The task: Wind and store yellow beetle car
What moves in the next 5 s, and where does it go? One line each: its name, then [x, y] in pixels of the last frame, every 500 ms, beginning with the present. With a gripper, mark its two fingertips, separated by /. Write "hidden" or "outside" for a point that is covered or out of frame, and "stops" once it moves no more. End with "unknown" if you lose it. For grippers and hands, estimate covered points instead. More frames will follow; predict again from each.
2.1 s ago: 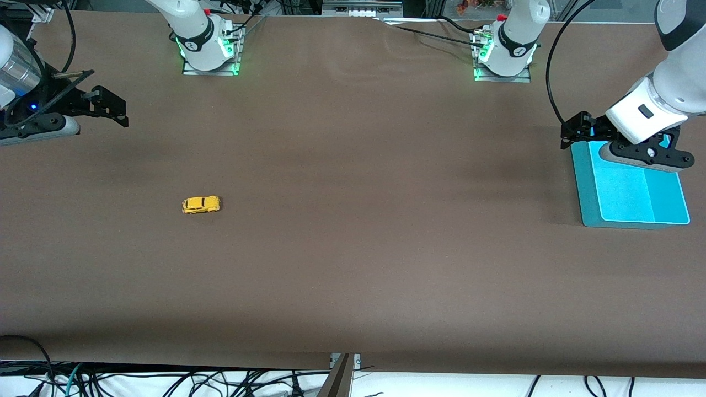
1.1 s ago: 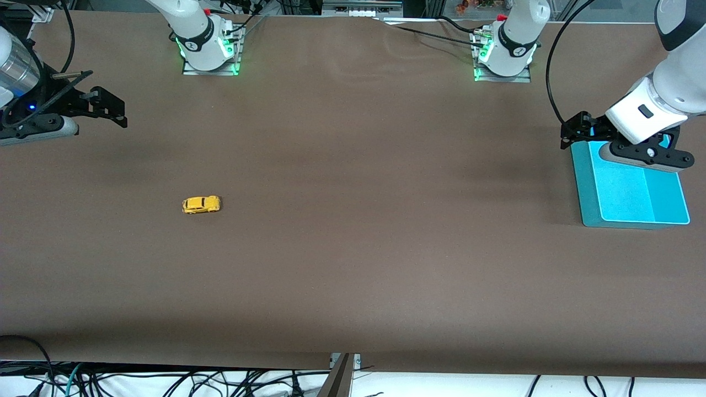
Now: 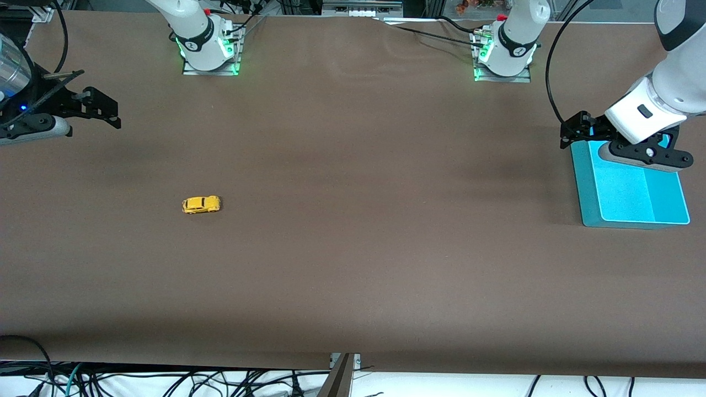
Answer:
robot's right gripper: [73, 132]/[117, 125] [75, 132]/[119, 124] [75, 132]/[119, 124] [74, 132]/[118, 125] [84, 145]/[126, 132] [109, 162]/[146, 146] [158, 176]/[186, 155] [180, 195]/[193, 168] [192, 210]/[197, 183] [195, 214]/[199, 188] [197, 208]/[199, 197]

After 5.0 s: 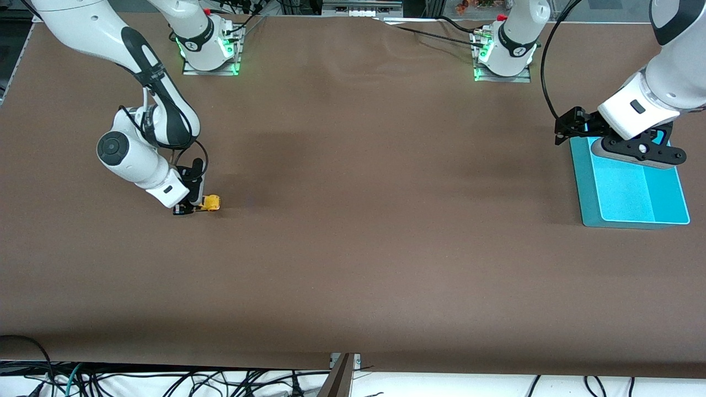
yellow beetle toy car: [201, 204] [203, 204] [191, 204] [174, 205] [153, 206] [173, 204] [202, 201] [305, 191] [453, 176] [516, 169] [536, 166]
robot's right gripper: [197, 208]/[199, 197] [199, 208]/[200, 197] [186, 209]/[187, 198] [169, 210]/[170, 199] [147, 211]/[148, 200] [142, 212]/[144, 200] [149, 220]/[151, 198] [138, 225]/[141, 196] [119, 214]/[126, 182] [96, 195]/[110, 162] [88, 185]/[111, 153]

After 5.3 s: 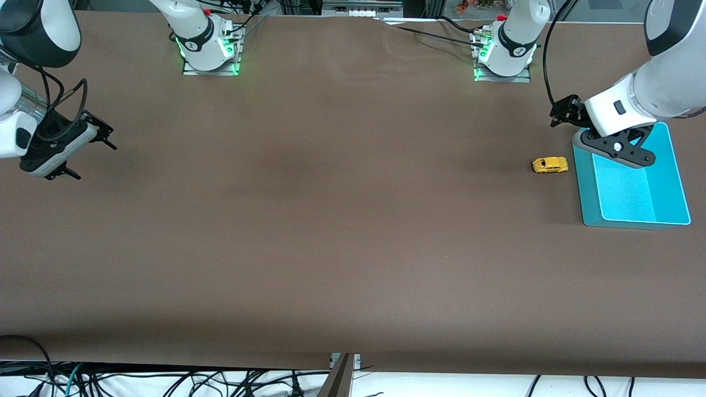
yellow beetle toy car: [549, 164] [549, 164] [549, 164] [549, 164] [549, 164] [550, 165] [550, 166] [544, 166] [558, 167] [600, 172] [623, 175]
robot's left gripper: [555, 123]/[594, 138] [565, 124]/[597, 147] [558, 143]/[579, 169] [553, 148]/[568, 174] [552, 148]/[563, 174] [547, 155]/[555, 179] [548, 161]/[553, 174] [538, 158]/[542, 172] [553, 157]/[558, 173] [607, 160]/[610, 176] [626, 171]/[628, 186]
robot's right gripper: [79, 175]/[112, 149] [73, 149]/[116, 135] [66, 134]/[110, 127] [70, 132]/[114, 124] stops

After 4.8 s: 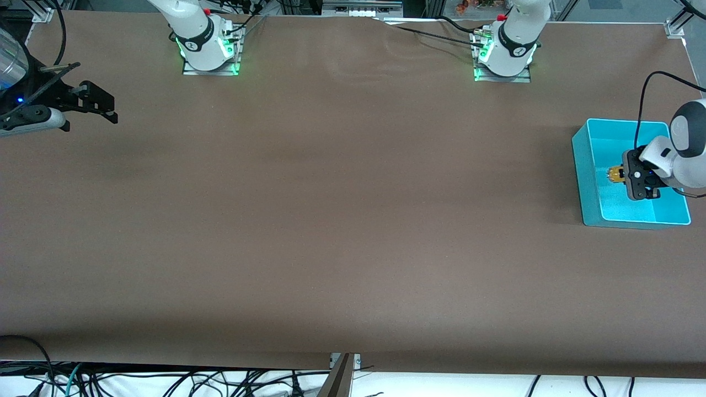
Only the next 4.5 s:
robot's left gripper: [625, 166]/[628, 182] [615, 174]/[616, 188] [625, 166]/[627, 195] [642, 153]/[649, 187] [592, 146]/[608, 180] [564, 137]/[592, 166] [551, 129]/[587, 153] [577, 142]/[622, 157] [564, 134]/[607, 136] [564, 137]/[607, 139]

